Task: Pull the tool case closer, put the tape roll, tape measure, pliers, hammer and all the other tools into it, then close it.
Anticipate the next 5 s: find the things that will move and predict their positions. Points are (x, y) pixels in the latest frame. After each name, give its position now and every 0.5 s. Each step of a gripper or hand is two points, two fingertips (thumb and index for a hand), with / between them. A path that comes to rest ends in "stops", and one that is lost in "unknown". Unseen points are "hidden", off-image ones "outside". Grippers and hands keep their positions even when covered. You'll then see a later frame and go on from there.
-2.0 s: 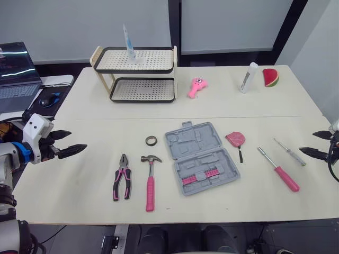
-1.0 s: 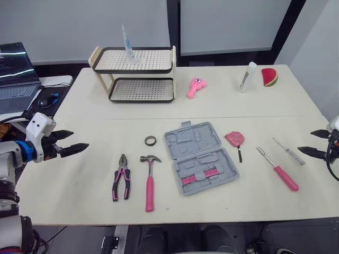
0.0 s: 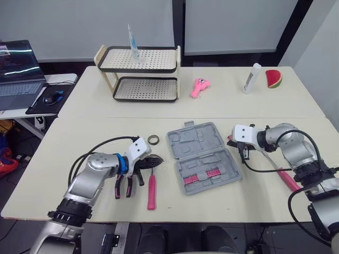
gray tool case: (203, 158) (203, 158) (205, 159) (211, 169) (217, 182) (222, 188) (224, 194) (226, 199) (226, 197) stops
left gripper: (162, 158)/(164, 161) (172, 162)/(174, 164) (179, 159)/(180, 160) (183, 167)/(184, 168) (188, 178)/(190, 179) (191, 182)/(193, 183) (193, 186)/(195, 188) (195, 194)/(196, 195) (195, 192)/(197, 193) (190, 184)/(192, 186) (165, 159)/(166, 163)
right gripper: (228, 141)/(227, 143) (228, 145)/(226, 147) (225, 148)/(224, 150) (232, 160)/(231, 162) (242, 175)/(240, 177) (247, 183)/(246, 184) (251, 189)/(249, 190) (252, 191)/(250, 193) (252, 191)/(250, 192) (255, 186)/(253, 188) (271, 167)/(268, 171)

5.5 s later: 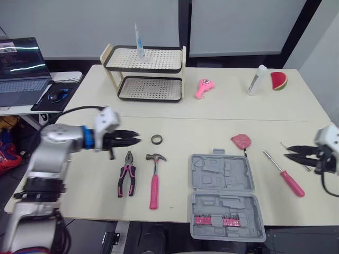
black tape roll: (157, 139) (157, 139) (155, 139) (157, 139) (155, 139) (155, 139) (155, 139) (161, 141) (198, 148) (199, 160) (198, 162)
left gripper: (139, 134)/(141, 140) (80, 136)/(97, 147) (75, 135)/(94, 144) (91, 137)/(107, 146) (134, 134)/(140, 145) (155, 135)/(158, 146) (159, 138)/(160, 145) (164, 141)/(165, 144) (199, 150)/(200, 153) (200, 160)/(201, 164) (200, 162)/(201, 166)
right gripper: (287, 148)/(283, 155) (334, 147)/(317, 161) (309, 136)/(292, 153) (221, 116)/(210, 141) (216, 122)/(204, 146) (215, 127)/(202, 150) (219, 127)/(205, 149) (222, 135)/(207, 157) (228, 156)/(215, 178) stops
human hand: outside outside outside (52, 87)/(63, 87) (47, 88)/(57, 88) (47, 88)/(57, 88) (47, 88)/(58, 87) (47, 89)/(58, 88) (45, 90)/(57, 89) (52, 87)/(64, 88) (50, 88)/(62, 88)

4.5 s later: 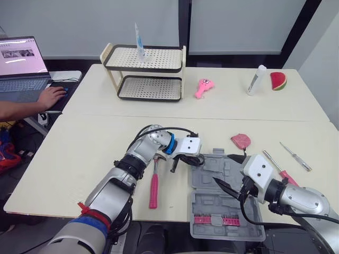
left gripper: (200, 160)/(201, 164) (200, 162)/(201, 166) (202, 160)/(201, 168) (207, 152)/(207, 160) (204, 156)/(205, 160) (203, 159)/(204, 164) (159, 151)/(164, 159) (107, 143)/(117, 155) (100, 119)/(113, 135) (176, 115)/(181, 140) (197, 117)/(198, 143)
right gripper: (227, 156)/(212, 177) (228, 156)/(213, 177) (228, 156)/(213, 177) (228, 156)/(213, 176) (229, 156)/(214, 176) (231, 153)/(216, 174) (270, 152)/(255, 170) (315, 153)/(298, 168) (306, 146)/(290, 161) (266, 149)/(255, 155) (252, 151)/(244, 154)

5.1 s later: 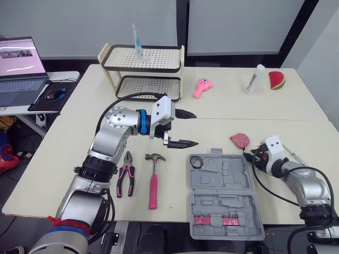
pink tape measure: (240, 141) (240, 141) (251, 163) (262, 185) (265, 193) (266, 198) (266, 201) (266, 201) (266, 202) (267, 201) (271, 196)
left gripper: (197, 117)/(199, 143) (201, 117)/(202, 143) (205, 134)/(204, 162) (210, 151)/(206, 180) (213, 160)/(207, 190) (216, 166)/(209, 198) (217, 171)/(210, 204) (216, 172)/(210, 205) (216, 172)/(210, 205) (216, 171)/(211, 204) (213, 164)/(209, 196)
right gripper: (251, 151)/(243, 153) (248, 149)/(242, 151) (257, 173)/(253, 175) (266, 197)/(264, 199) (269, 197)/(270, 208) (270, 190)/(275, 213) (268, 188)/(276, 216) (263, 189)/(274, 216) (260, 190)/(272, 215) (260, 191)/(272, 213) (265, 187)/(273, 207)

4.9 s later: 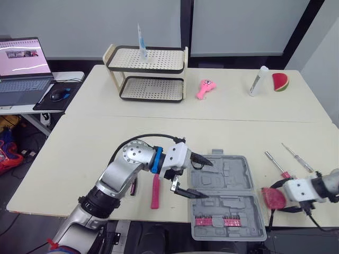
pink tape measure: (273, 198) (262, 187) (250, 175) (241, 166) (240, 166) (239, 166) stops
left gripper: (213, 165)/(209, 197) (212, 160)/(209, 190) (210, 154)/(209, 184) (209, 150)/(209, 178) (208, 149)/(209, 177) (208, 149)/(209, 176) (211, 146)/(212, 174) (214, 144)/(214, 172) (215, 144)/(215, 172) (205, 139)/(206, 166) (166, 122)/(172, 146)
right gripper: (268, 189)/(275, 210) (257, 178)/(262, 196) (246, 168)/(249, 183) (237, 159)/(239, 172) (241, 158)/(242, 171) (243, 157)/(243, 169) (240, 154)/(238, 165) (237, 152)/(233, 162) (235, 156)/(230, 164) (237, 152)/(231, 161) (246, 137)/(240, 148)

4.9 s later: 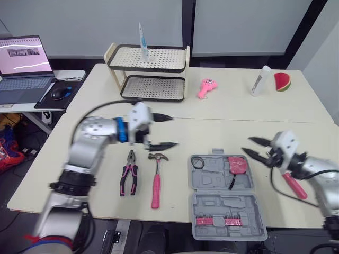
pink and black pliers: (129, 173) (129, 173) (129, 173) (129, 173) (129, 173) (126, 171) (117, 167) (109, 163) (121, 161) (165, 161) (194, 162)
left gripper: (173, 119)/(177, 143) (139, 137)/(149, 156) (105, 155)/(120, 169) (71, 173)/(92, 182) (100, 170)/(119, 176) (115, 166)/(133, 170) (111, 160)/(125, 166) (107, 155)/(118, 161) (122, 152)/(130, 161) (167, 153)/(169, 167) (197, 154)/(195, 170)
right gripper: (248, 138)/(242, 148) (237, 135)/(232, 150) (226, 132)/(222, 153) (215, 129)/(212, 156) (204, 136)/(202, 163) (199, 140)/(196, 168) (201, 139)/(197, 167) (202, 139)/(199, 167) (203, 141)/(200, 168) (203, 145)/(199, 172) (203, 149)/(200, 175)

